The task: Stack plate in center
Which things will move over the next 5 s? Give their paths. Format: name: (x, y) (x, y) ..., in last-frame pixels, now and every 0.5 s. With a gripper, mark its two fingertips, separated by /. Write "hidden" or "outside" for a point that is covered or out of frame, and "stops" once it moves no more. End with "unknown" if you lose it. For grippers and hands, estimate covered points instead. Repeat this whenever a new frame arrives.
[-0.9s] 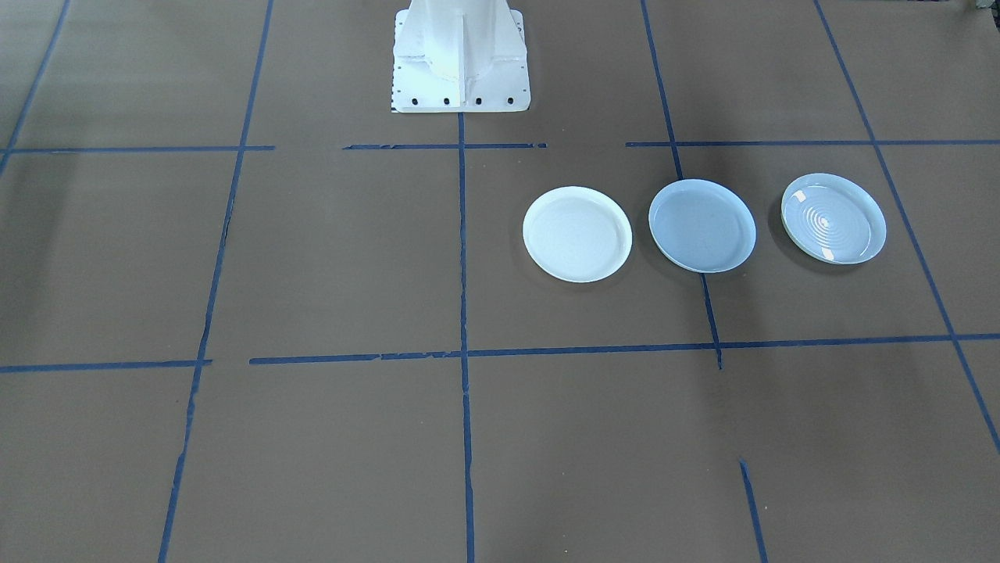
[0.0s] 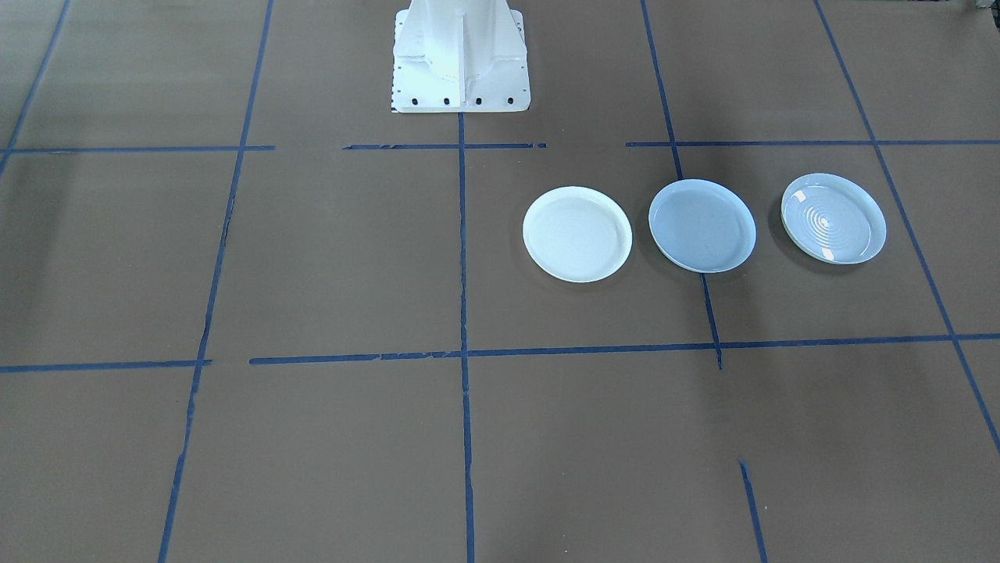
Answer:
light blue plate: (833, 219) (833, 219) (833, 219) (833, 219) (834, 219) (835, 220) (841, 224) (825, 227) (755, 227) (722, 225) (707, 224)
black robot gripper: outside (983, 197)/(998, 200) (933, 207)/(964, 213) (883, 217)/(927, 225) (878, 219)/(901, 224) (877, 221)/(881, 224) (886, 221)/(890, 226) (871, 221)/(876, 225) (800, 216)/(805, 221) (766, 214)/(771, 218) (742, 206)/(763, 211)

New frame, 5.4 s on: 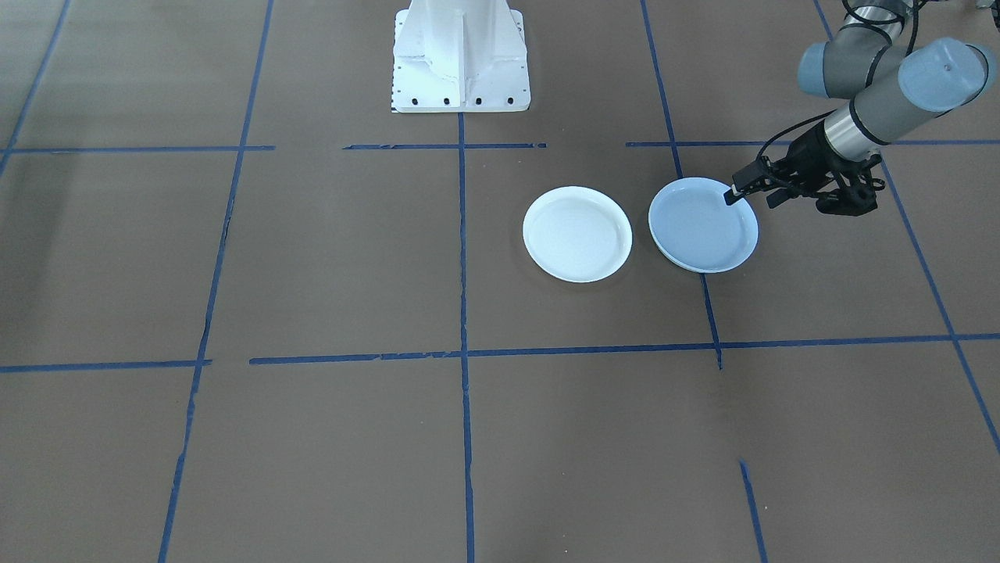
white plate: (577, 235) (577, 235) (577, 235) (575, 233) (570, 227) (591, 222) (643, 219) (696, 215) (707, 217) stops
black robot gripper: (728, 199)/(770, 203) (679, 202)/(718, 204) (630, 206)/(667, 204) (599, 207)/(629, 205) (607, 203)/(620, 205) (635, 201)/(640, 206) (691, 203)/(695, 207) (746, 204)/(751, 209) (784, 210)/(802, 217) (816, 218)/(851, 226) outside

